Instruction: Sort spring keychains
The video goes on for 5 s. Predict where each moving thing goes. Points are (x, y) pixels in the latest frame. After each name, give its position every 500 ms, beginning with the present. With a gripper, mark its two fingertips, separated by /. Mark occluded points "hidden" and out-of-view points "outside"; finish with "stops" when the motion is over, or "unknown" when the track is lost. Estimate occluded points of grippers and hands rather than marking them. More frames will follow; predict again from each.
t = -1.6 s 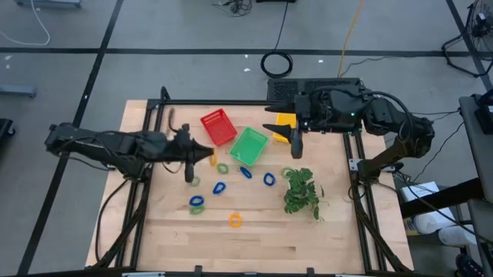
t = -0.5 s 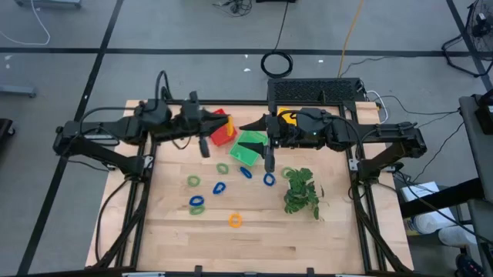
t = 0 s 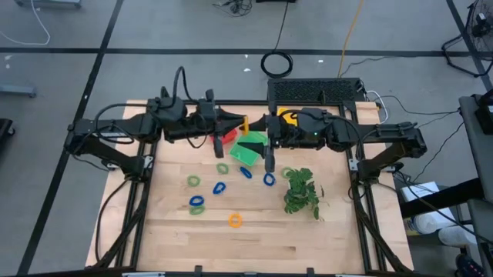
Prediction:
orange spring keychain: (246, 125) (258, 128) (269, 130) (287, 138) hidden hidden hidden (300, 106) hidden hidden hidden
robot's left gripper: (247, 117)/(247, 117) (248, 119)/(248, 122) (234, 110)/(235, 120) (224, 110)/(225, 125) (224, 110)/(225, 125) (224, 110)/(225, 125) stops
robot's right gripper: (239, 141)/(241, 128) (240, 134)/(240, 133) (260, 131)/(260, 130) (283, 145)/(283, 145) (300, 166)/(300, 166) (300, 169)/(300, 169) (298, 145)/(298, 145) (299, 118)/(299, 118) (291, 93)/(291, 93) (290, 107)/(290, 107) (286, 125)/(286, 125)

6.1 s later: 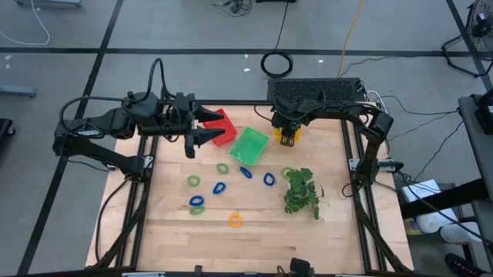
robot's left gripper: (225, 116)/(226, 130) (225, 116)/(226, 129) (225, 116)/(226, 130) (225, 114)/(226, 129) (225, 114)/(226, 128) (225, 133)/(225, 150) (226, 172)/(223, 190) (224, 194)/(219, 211) (227, 209)/(221, 223) (234, 218)/(226, 230) (240, 224)/(232, 235)
robot's right gripper: (284, 132)/(285, 126) (284, 133)/(286, 125) (276, 121)/(279, 112) (268, 115)/(272, 105) (253, 135)/(254, 123) (251, 146)/(252, 133) (252, 147)/(252, 134) (252, 148)/(252, 135) (252, 148)/(252, 136) (254, 146)/(253, 132) (262, 141)/(261, 128)

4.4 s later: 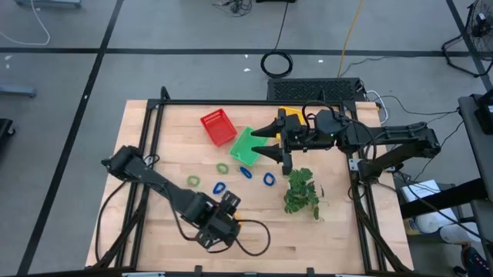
orange spring keychain: (235, 221) hidden hidden hidden hidden hidden (227, 165) (229, 157) (231, 145) (233, 132) (243, 135)
robot's left gripper: (232, 216)/(224, 228) (240, 223)/(232, 234) (234, 224)/(227, 235) (234, 226)/(230, 234) (229, 225)/(229, 226) (234, 215)/(234, 215) (230, 184)/(230, 184) (207, 150)/(207, 150) (205, 139)/(205, 139) (234, 141)/(234, 141) (253, 147)/(253, 147)
robot's right gripper: (253, 146)/(252, 133) (260, 142)/(260, 129) (264, 140)/(263, 126) (264, 141)/(263, 127) (267, 139)/(266, 125) (275, 136)/(274, 121) (275, 129)/(274, 115) (273, 124)/(274, 109) (258, 119)/(261, 105) (254, 123)/(256, 110) (254, 136)/(254, 121)

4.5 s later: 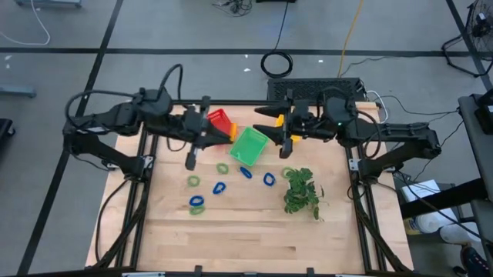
orange spring keychain: (233, 132) (243, 135) (252, 138) (262, 142) (273, 149) (283, 155) (283, 143) hidden hidden (287, 108) hidden
robot's left gripper: (234, 141)/(234, 141) (253, 147)/(253, 147) (256, 148)/(256, 148) (254, 143)/(254, 144) (236, 124)/(233, 138) (212, 116)/(210, 131) (211, 117)/(209, 132) stops
robot's right gripper: (254, 123)/(256, 110) (254, 136)/(254, 121) (254, 137)/(253, 131) (264, 127)/(264, 127) (283, 129)/(283, 129) (282, 148)/(282, 148) (282, 138)/(282, 138) (290, 110)/(290, 110) (293, 97)/(293, 97) (289, 109)/(289, 109) (287, 124)/(287, 124)

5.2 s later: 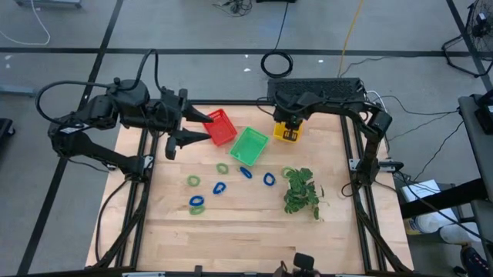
robot's right gripper: (290, 125)/(290, 123) (290, 129)/(291, 120) (292, 118)/(295, 108) (289, 114)/(295, 103) (284, 129)/(293, 121) (289, 144)/(299, 138) (287, 159)/(296, 153) (285, 165)/(294, 159) (288, 172)/(295, 165) (288, 172)/(291, 168) (290, 166)/(290, 166)

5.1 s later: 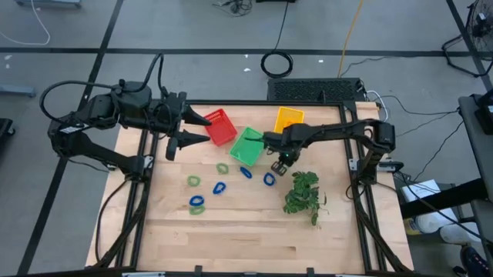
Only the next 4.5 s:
robot's right gripper: (288, 162)/(288, 162) (287, 152)/(287, 152) (291, 154)/(291, 154) (276, 152)/(276, 152) (256, 146)/(256, 146) (248, 145)/(248, 145) (247, 144)/(248, 142) (245, 142)/(247, 135) (247, 132)/(250, 124) (255, 129)/(258, 121)

